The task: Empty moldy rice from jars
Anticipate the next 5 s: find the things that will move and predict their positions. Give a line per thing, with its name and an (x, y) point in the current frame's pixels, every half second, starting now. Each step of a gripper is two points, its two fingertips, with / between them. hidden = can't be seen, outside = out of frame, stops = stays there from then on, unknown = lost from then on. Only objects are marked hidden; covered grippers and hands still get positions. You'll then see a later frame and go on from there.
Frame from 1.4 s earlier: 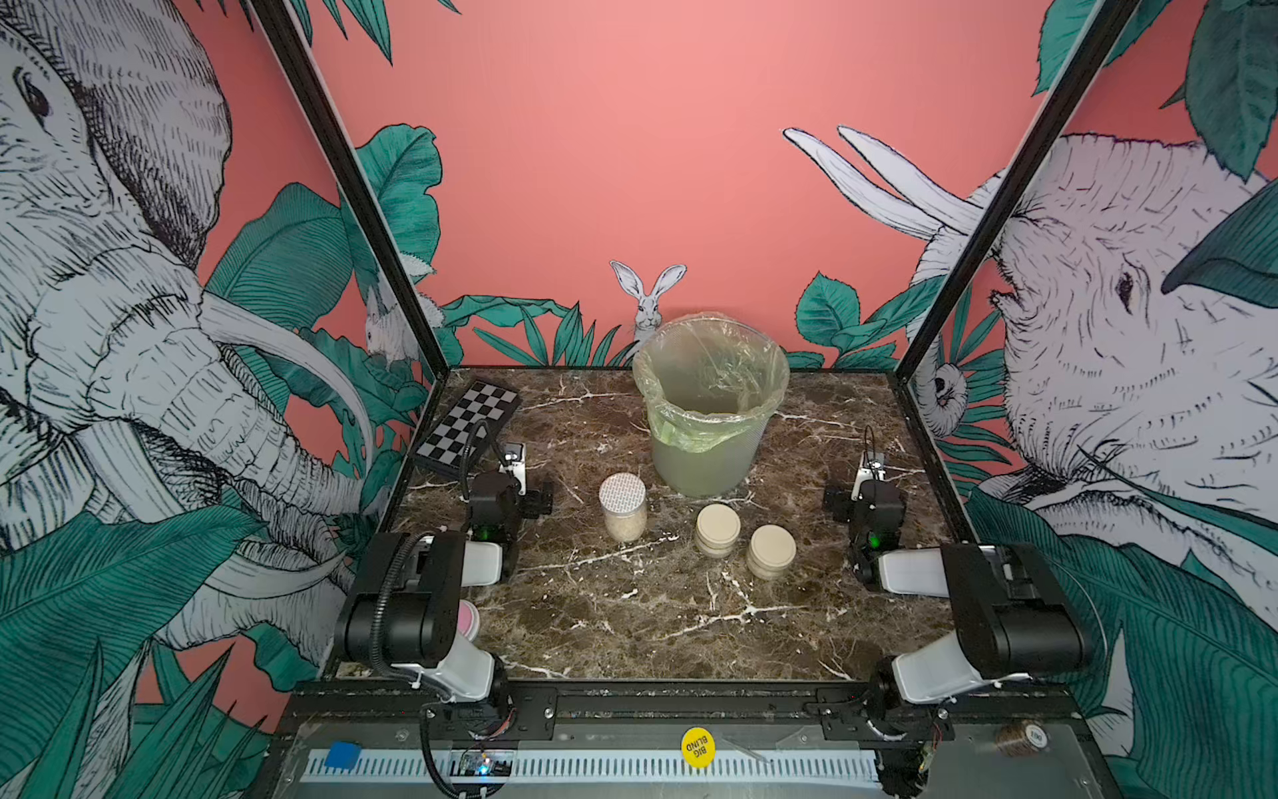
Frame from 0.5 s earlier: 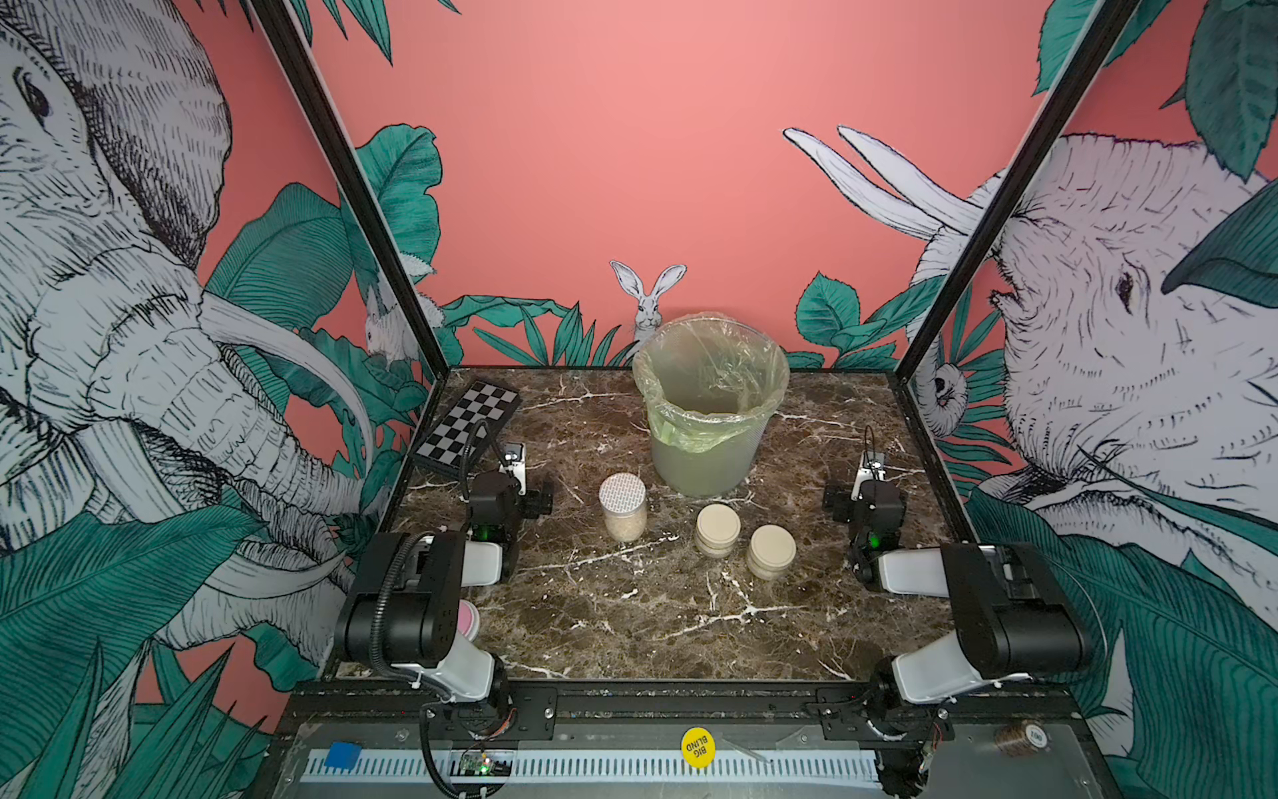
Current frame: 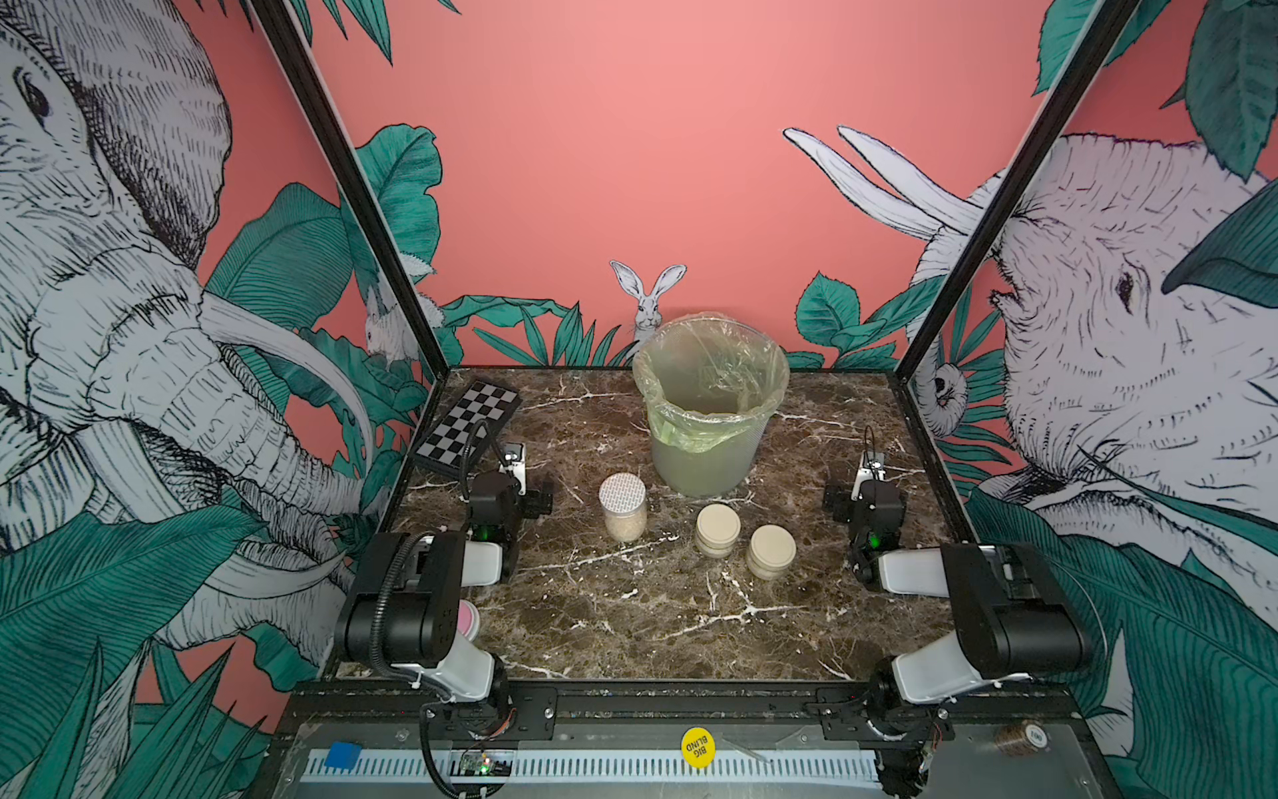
beige jar lid: (773, 545) (773, 545) (773, 545) (773, 545) (773, 545) (773, 545) (773, 545) (777, 551) (788, 536) stops
robot's left gripper: (499, 472)/(545, 476) (501, 433)/(548, 440) (521, 456)/(564, 454) (538, 488)/(575, 482) (536, 510)/(572, 498) (534, 515)/(571, 504) (532, 504)/(571, 499) (550, 496)/(589, 500) (602, 481)/(643, 505) (696, 508)/(726, 555) (727, 507)/(752, 559)
robot's right gripper: (835, 478)/(883, 486) (842, 465)/(893, 474) (830, 458)/(873, 473) (766, 513)/(809, 521) (750, 542)/(797, 545) (747, 547)/(794, 548) (752, 550)/(790, 550) (757, 555)/(796, 556) (764, 536)/(804, 540) (776, 524)/(814, 532) (775, 531)/(812, 541)

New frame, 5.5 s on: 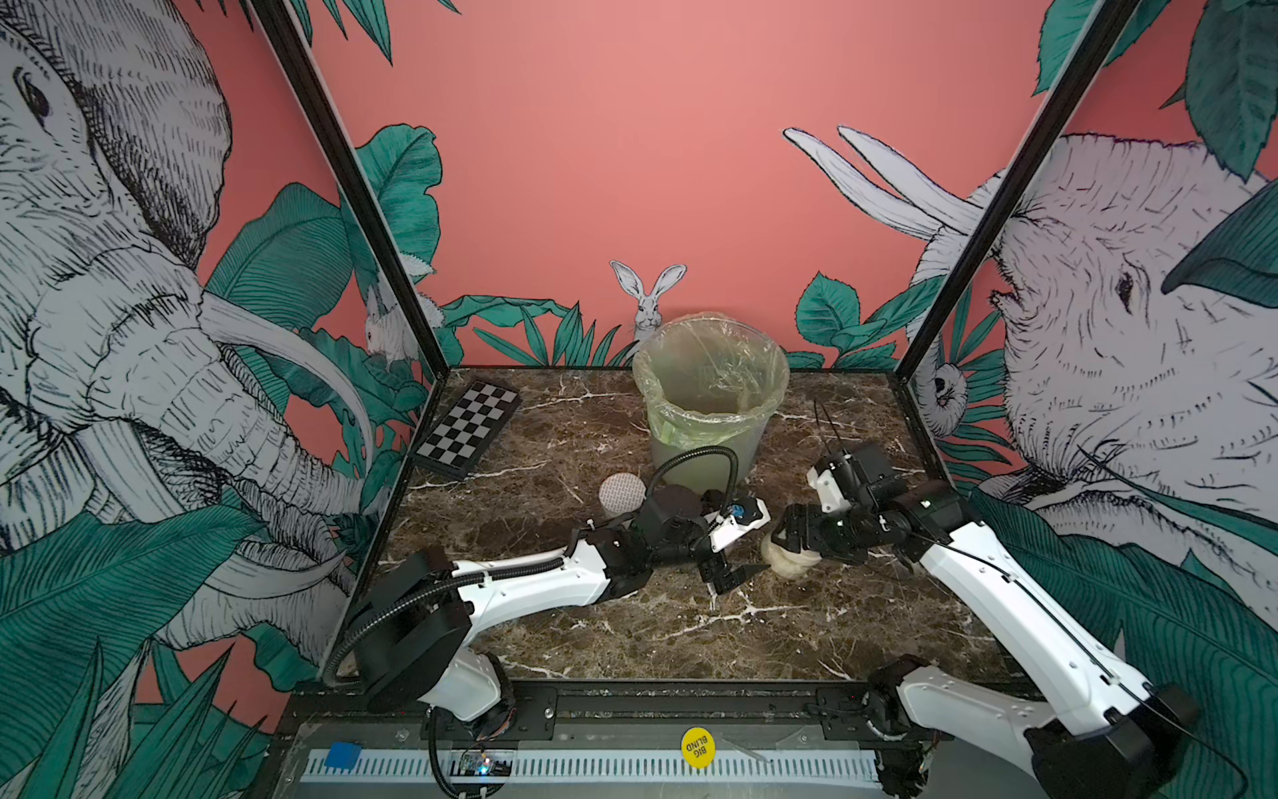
robot's left gripper: (747, 511)/(768, 566) (766, 517)/(783, 573) (771, 520)/(786, 577) (780, 517)/(795, 575) stops

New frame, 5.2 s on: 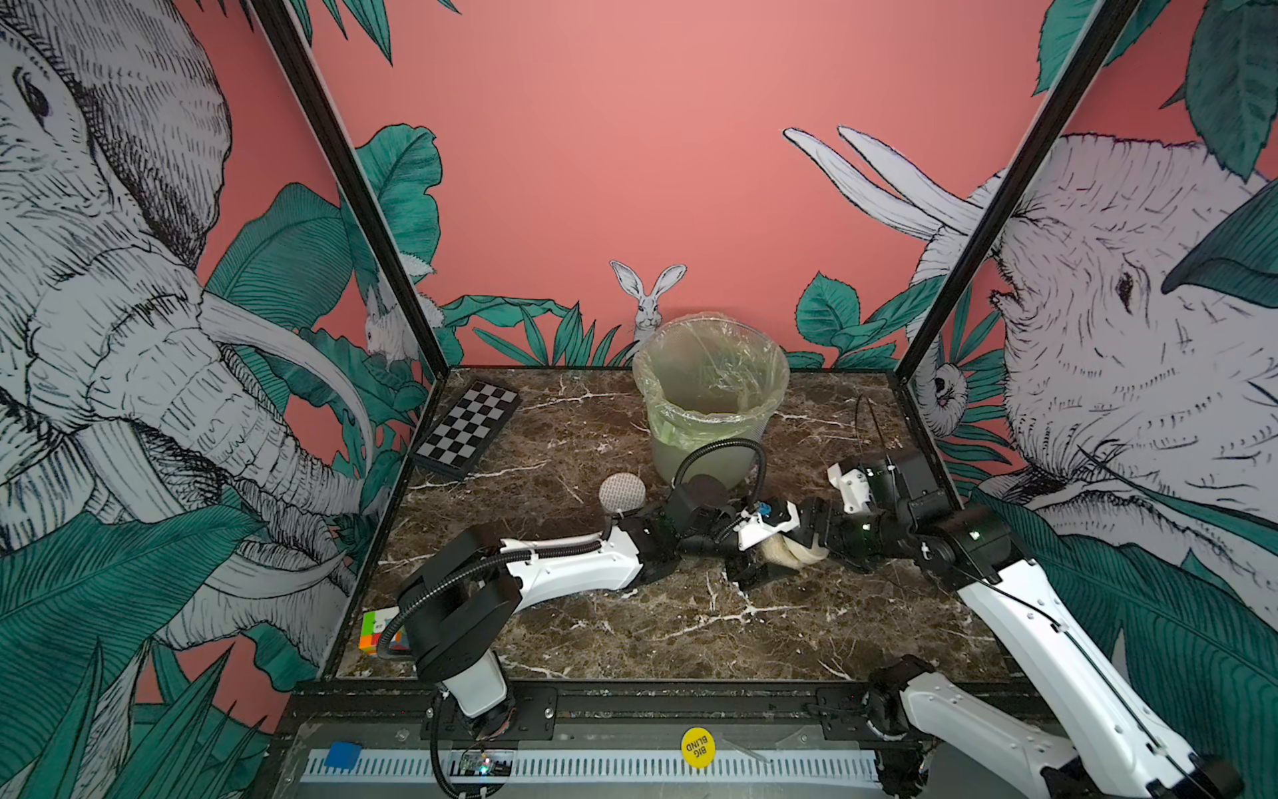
glass jar of rice: (787, 545) (787, 543) (786, 540) (785, 534) (784, 529) (781, 522) stops
beige jar lid: (809, 529) (811, 529) (810, 526) (809, 519) (808, 512) (804, 505) stops
robot's left gripper: (785, 525)/(797, 572) (784, 524)/(796, 570) (784, 522)/(795, 568) (791, 507)/(803, 555) (791, 502)/(805, 550) (782, 502)/(798, 548) (771, 487)/(790, 534) stops
robot's right gripper: (777, 528)/(809, 546) (779, 524)/(821, 546) (776, 522)/(816, 544) (774, 513)/(810, 535) (776, 524)/(813, 541) (783, 529)/(821, 542) (807, 505)/(843, 532) (798, 474)/(833, 508) (785, 478)/(819, 512) (776, 489)/(807, 518) (776, 495)/(804, 514)

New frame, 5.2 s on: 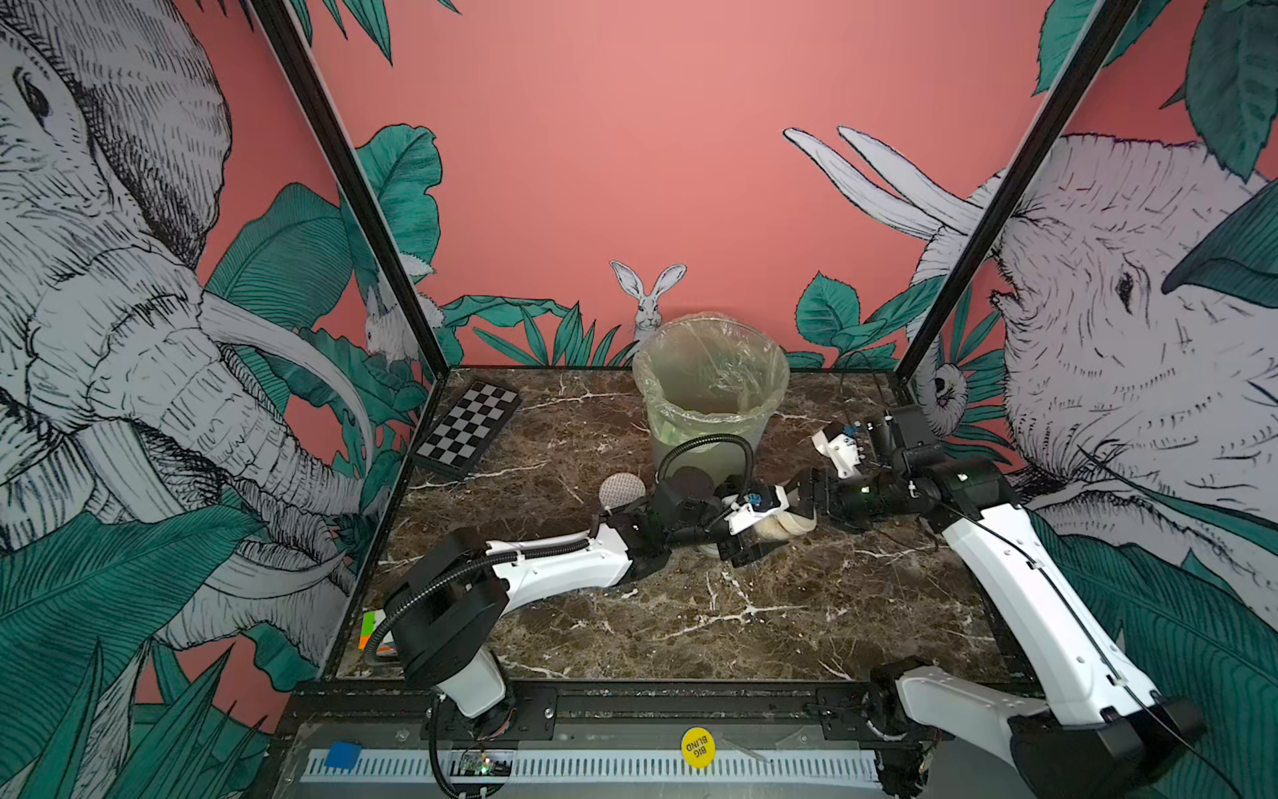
robot's right gripper: (773, 502)/(802, 514) (769, 511)/(794, 496) (767, 518)/(779, 486) (768, 515)/(777, 479) (764, 509)/(776, 466) (767, 509)/(780, 464) (771, 521)/(788, 473) (784, 509)/(814, 467) (787, 457)/(816, 480) (776, 469)/(811, 502) (763, 474)/(803, 504)

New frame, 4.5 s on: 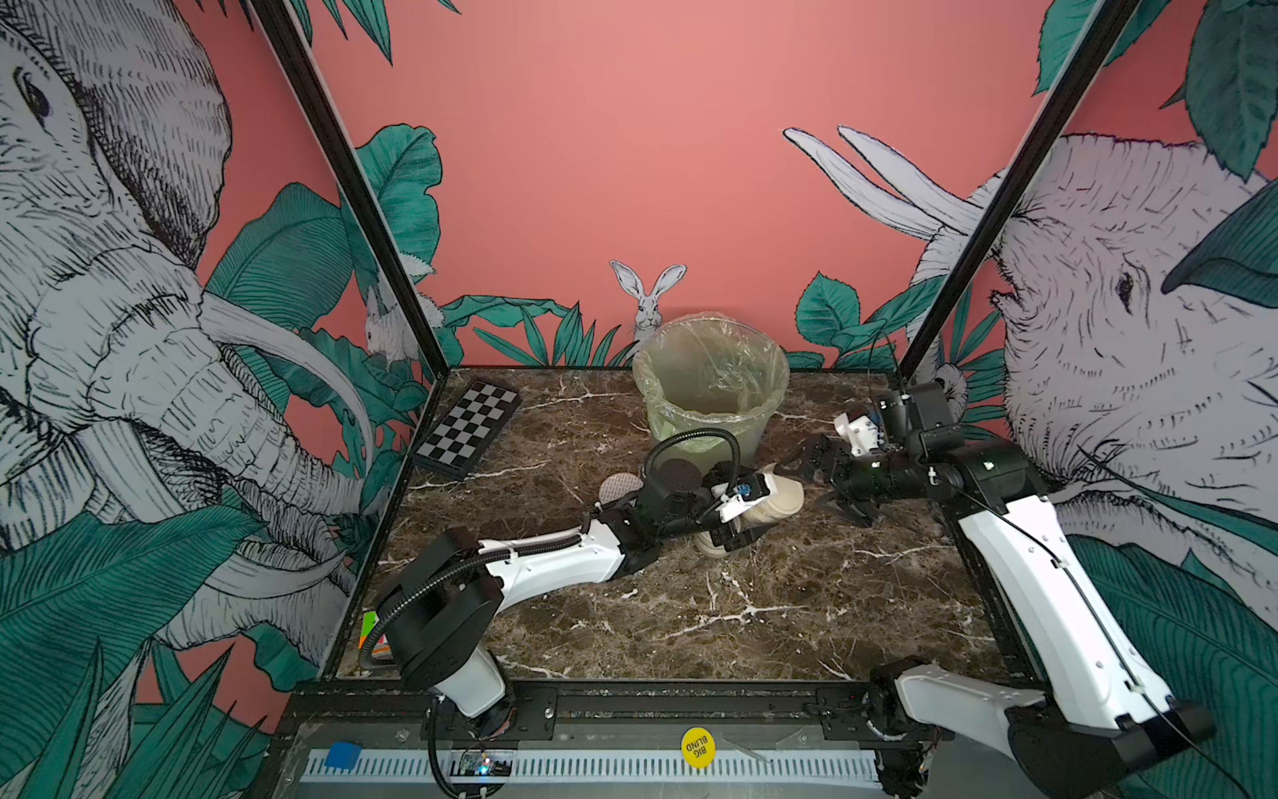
robot's right gripper: (776, 469)/(811, 502) (763, 474)/(803, 504) (752, 470)/(791, 498) (751, 482)/(791, 506) (750, 486)/(792, 504) (756, 477)/(799, 489) (778, 468)/(817, 479) (771, 485)/(806, 471) (751, 498)/(784, 473) (744, 495)/(776, 468) (743, 494)/(774, 466)

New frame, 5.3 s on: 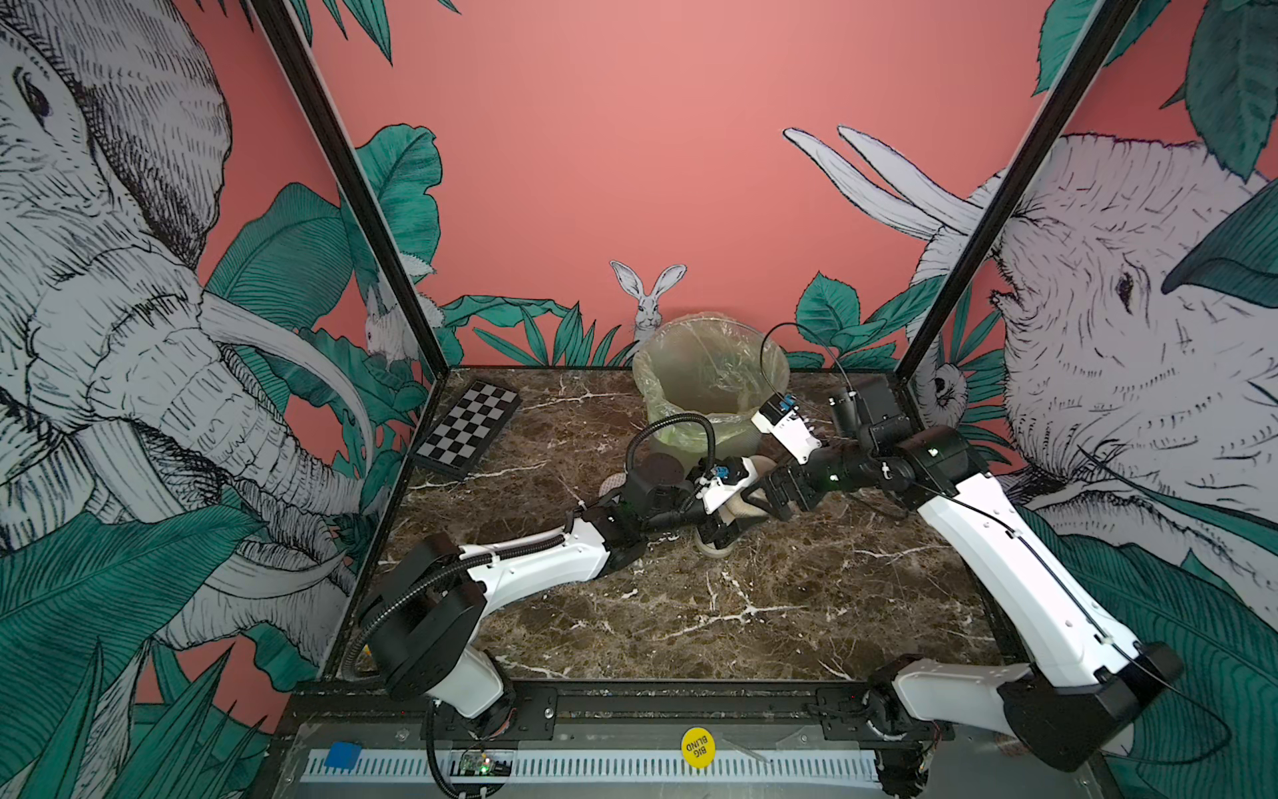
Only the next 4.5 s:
beige jar lid: (761, 481) (762, 481) (764, 484) (767, 488) (771, 491) (775, 493) (786, 489) (802, 477) (816, 483) (835, 511)
robot's left gripper: (747, 474)/(766, 517) (748, 476)/(767, 519) (748, 480)/(766, 523) (754, 490)/(767, 534) (759, 495)/(768, 541) (759, 497)/(768, 544) (755, 498)/(765, 543) (744, 497)/(757, 542) (737, 502)/(751, 546) (732, 498)/(748, 542)
robot's right gripper: (742, 495)/(772, 467) (747, 492)/(771, 469) (748, 498)/(769, 470) (757, 517)/(761, 473) (765, 524)/(757, 479) (769, 524)/(760, 478) (781, 517)/(778, 469) (791, 497)/(802, 458) (804, 492)/(831, 471) (814, 504)/(848, 501)

